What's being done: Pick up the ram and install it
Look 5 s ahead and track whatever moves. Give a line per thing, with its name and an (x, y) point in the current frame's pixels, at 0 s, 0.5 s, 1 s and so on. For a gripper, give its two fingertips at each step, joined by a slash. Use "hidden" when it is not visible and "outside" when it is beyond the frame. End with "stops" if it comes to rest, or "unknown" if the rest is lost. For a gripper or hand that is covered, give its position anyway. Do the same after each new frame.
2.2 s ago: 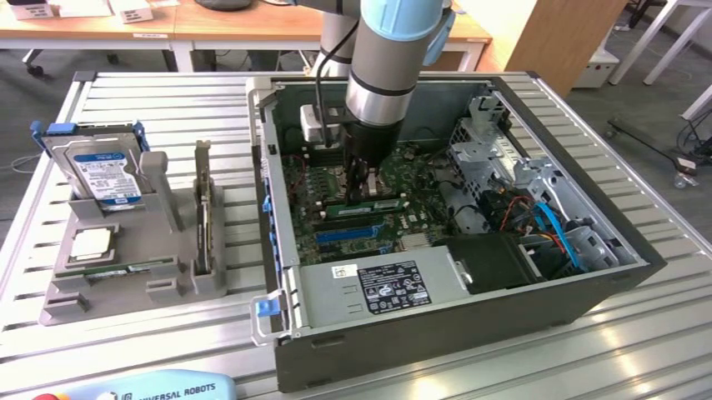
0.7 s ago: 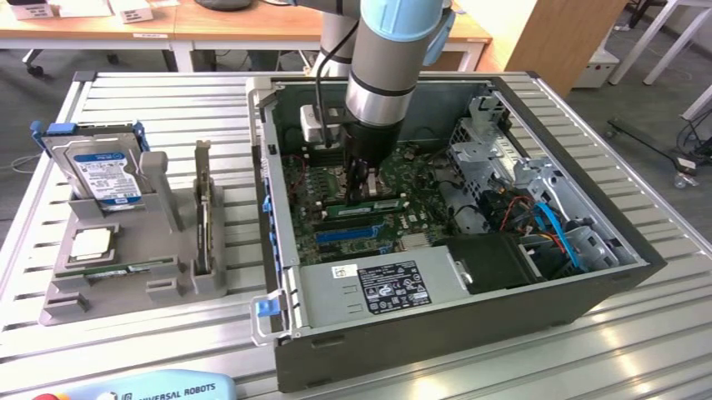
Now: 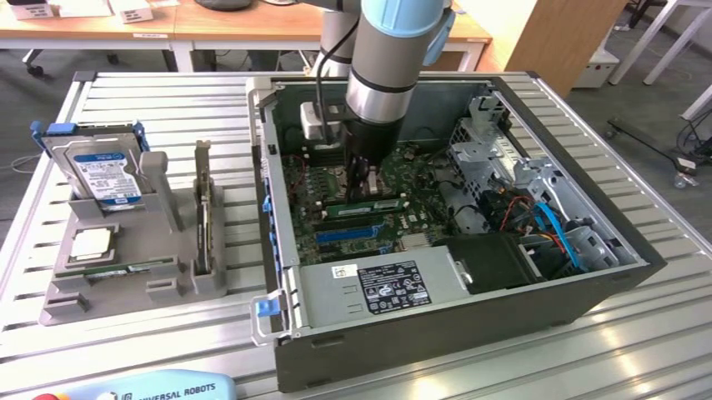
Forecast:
gripper: (352, 201)/(352, 201) (353, 196)/(353, 196) (354, 189)/(354, 189) (355, 183)/(355, 183) (356, 181)/(356, 181) (356, 181)/(356, 181) (361, 180)/(361, 180) (369, 180)/(369, 180) (376, 179)/(376, 180) stops

